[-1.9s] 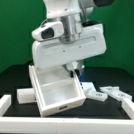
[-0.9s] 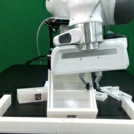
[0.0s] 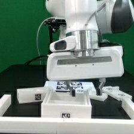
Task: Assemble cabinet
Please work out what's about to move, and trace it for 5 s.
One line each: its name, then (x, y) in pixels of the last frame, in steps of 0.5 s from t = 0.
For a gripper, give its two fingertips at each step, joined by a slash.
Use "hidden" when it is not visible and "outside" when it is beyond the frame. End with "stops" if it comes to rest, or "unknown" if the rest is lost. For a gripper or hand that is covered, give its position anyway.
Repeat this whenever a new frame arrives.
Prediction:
white cabinet body: (67, 107) (67, 107) (67, 107) (67, 107) (67, 107) (67, 107) (67, 107) (67, 107) (71, 106) (80, 106) (93, 107)
gripper: (77, 96)/(94, 95) (74, 102)/(102, 101) (74, 97)/(103, 96) (75, 89)/(104, 89) (72, 88)/(101, 89) (69, 90)/(92, 95) (72, 97)/(82, 106) (75, 102)/(78, 111) (77, 105)/(77, 107) (98, 106)/(98, 107) (108, 107)/(109, 108)

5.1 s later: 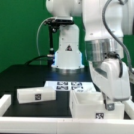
white cabinet body: (96, 107) (101, 107) (107, 108) (111, 109) stops
gripper: (108, 107)/(109, 108) (124, 109)/(125, 111) (125, 110)/(127, 111) (125, 110)/(126, 111) (122, 104)/(129, 110) (123, 87)/outside (121, 86)/outside (122, 82)/outside (123, 77)/outside (120, 79)/outside (118, 80)/(133, 87)

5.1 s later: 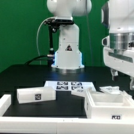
white cabinet door with handle: (115, 93) (115, 93) (115, 93) (116, 93) (119, 93) (119, 86) (116, 84) (113, 84) (106, 84) (105, 85) (109, 85)
gripper: (117, 81)/(131, 88) (114, 82)/(128, 89) (111, 88)/(124, 96) (113, 90)/(121, 95) (117, 92)/(118, 93) (115, 81)/(116, 81) (114, 80)/(115, 81) (108, 80)/(110, 80) (105, 80)/(107, 80) (109, 81)/(110, 81) (111, 81)/(112, 81)

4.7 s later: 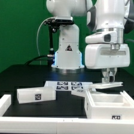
white cabinet door with handle: (106, 85) (112, 85) (108, 85) (110, 85) (114, 85) (110, 85) (109, 85) (109, 85) (108, 84) (109, 84) (109, 85)
gripper: (109, 81)/(110, 81) (115, 81)/(114, 81) (112, 82)/(111, 81) (110, 82)/(110, 82) (118, 82)/(117, 82) (114, 82)/(113, 82) (113, 82)/(112, 82) (113, 82)/(112, 81) (112, 81)/(112, 80) (113, 81)/(113, 81) (112, 82)/(112, 82)

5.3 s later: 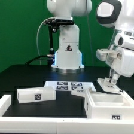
white cabinet door with handle: (109, 86) (110, 87) (111, 89) (112, 91) (114, 94) (116, 97) (117, 99) stops
gripper: (113, 83)/(113, 82) (114, 84)/(113, 83) (113, 84)/(113, 84) (118, 90)/(117, 89) (118, 90)/(117, 89) (121, 94)/(121, 94) (122, 96)/(121, 95) (122, 97)/(120, 94) (122, 82)/(115, 75) (121, 84)/(113, 76) (104, 81)/(107, 76)

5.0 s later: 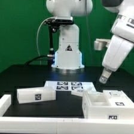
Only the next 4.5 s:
white cabinet door with handle: (90, 94) (90, 94) (90, 94) (90, 94) (90, 94) (90, 94) (90, 94) (90, 94) (93, 92) (95, 87)
gripper: (104, 81)/(107, 76) (93, 80)/(105, 78) (86, 81)/(107, 82) (77, 78)/(103, 83) (78, 80)/(102, 85) (77, 83)/(100, 87) (80, 88)/(101, 93) (85, 91)/(99, 94) (92, 92)/(94, 92) (95, 85)/(97, 85)

